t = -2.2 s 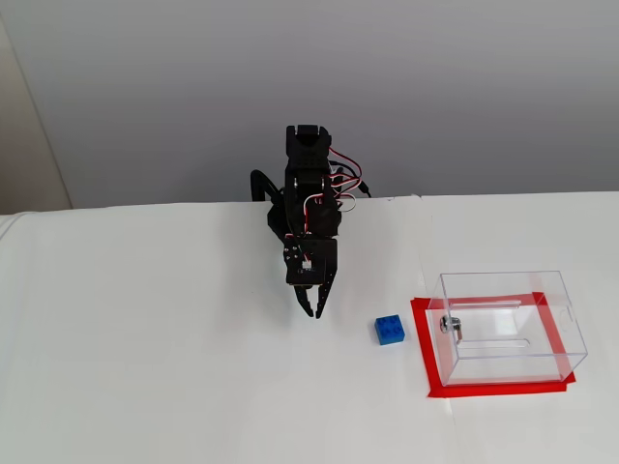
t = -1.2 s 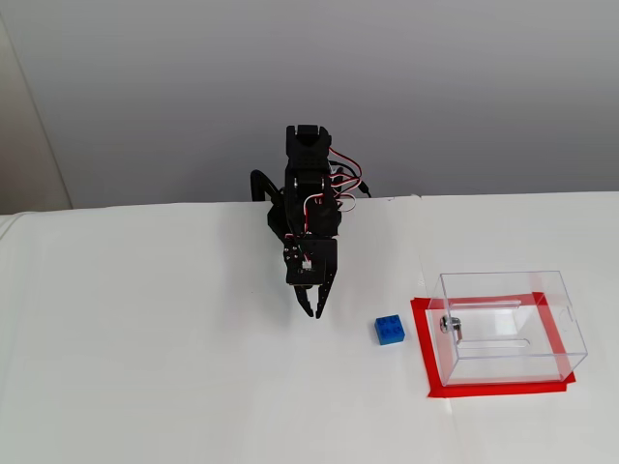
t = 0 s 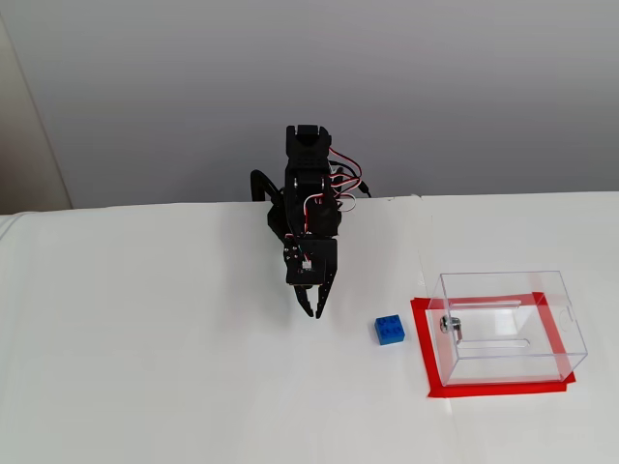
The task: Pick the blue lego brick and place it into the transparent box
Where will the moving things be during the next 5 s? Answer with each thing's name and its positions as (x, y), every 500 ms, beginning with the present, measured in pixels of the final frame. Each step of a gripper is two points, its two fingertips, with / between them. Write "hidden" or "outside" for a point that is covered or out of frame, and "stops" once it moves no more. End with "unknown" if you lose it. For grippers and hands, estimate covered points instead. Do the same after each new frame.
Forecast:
gripper: (314, 316)/(314, 316) (314, 316)/(314, 316) (315, 316)/(315, 316) (325, 311)/(325, 311) (334, 304)/(333, 304) (368, 300)/(368, 300) (380, 290)/(361, 297) (384, 295)/(353, 301) (390, 301)/(353, 308) (393, 311)/(356, 317) (395, 322)/(359, 328)

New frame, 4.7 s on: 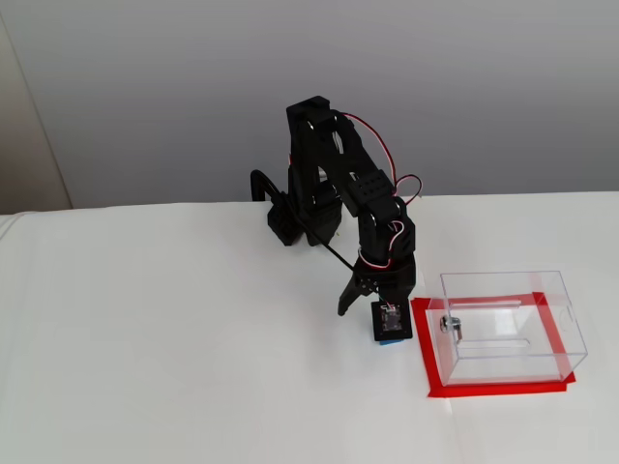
blue lego brick: (390, 330) (390, 330) (390, 330) (390, 330) (390, 330) (390, 330) (390, 329) (393, 328) (397, 326) (400, 324) (408, 319)
gripper: (393, 314)/(356, 320) (403, 322)/(367, 330) (405, 322)/(370, 329) (403, 323)/(368, 330) (402, 324)/(368, 331) (403, 324)/(379, 329) (403, 325)/(384, 328) (403, 325)/(387, 327) (407, 324)/(391, 327) (411, 323)/(394, 327) (418, 315)/(400, 320)

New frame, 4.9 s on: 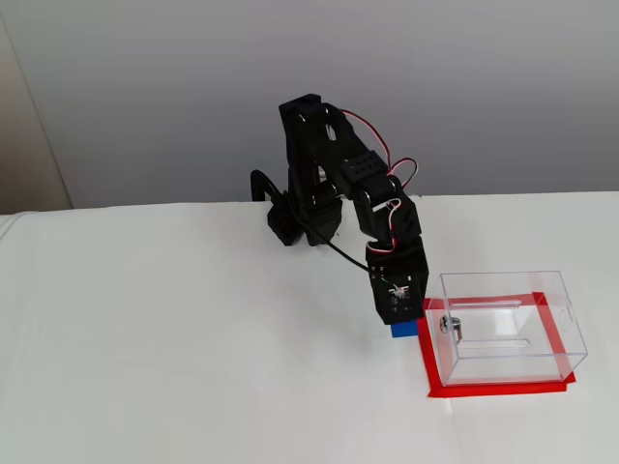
blue lego brick: (403, 323) (425, 305) (449, 290) (482, 284) (512, 288) (518, 293) (492, 321) (485, 327) stops
gripper: (416, 317)/(398, 322) (433, 303)/(415, 310) (455, 287)/(437, 297) (488, 269)/(472, 281) (517, 282)/(503, 294) (522, 289)/(508, 301) (523, 286)/(498, 310) (524, 285)/(498, 310) (524, 285)/(513, 296) (513, 274)/(512, 274) (471, 266)/(470, 267)

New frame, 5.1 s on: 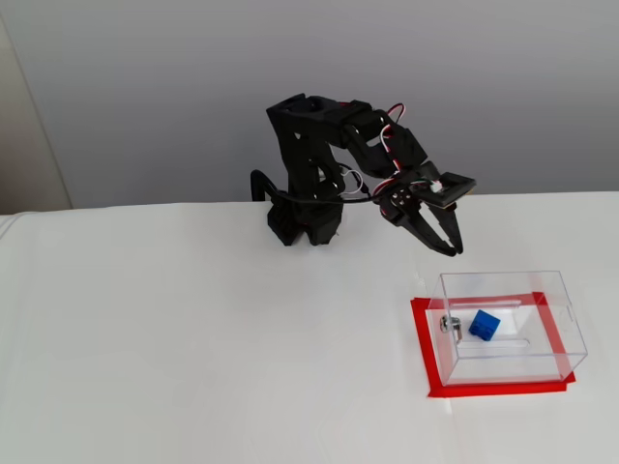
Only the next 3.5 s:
gripper: (457, 266)/(457, 266) (390, 266)/(390, 266) (346, 274)/(346, 274) (319, 296)/(319, 296) (308, 311)/(308, 311) (307, 315)/(307, 315) (315, 314)/(315, 314) (318, 310)/(317, 310)

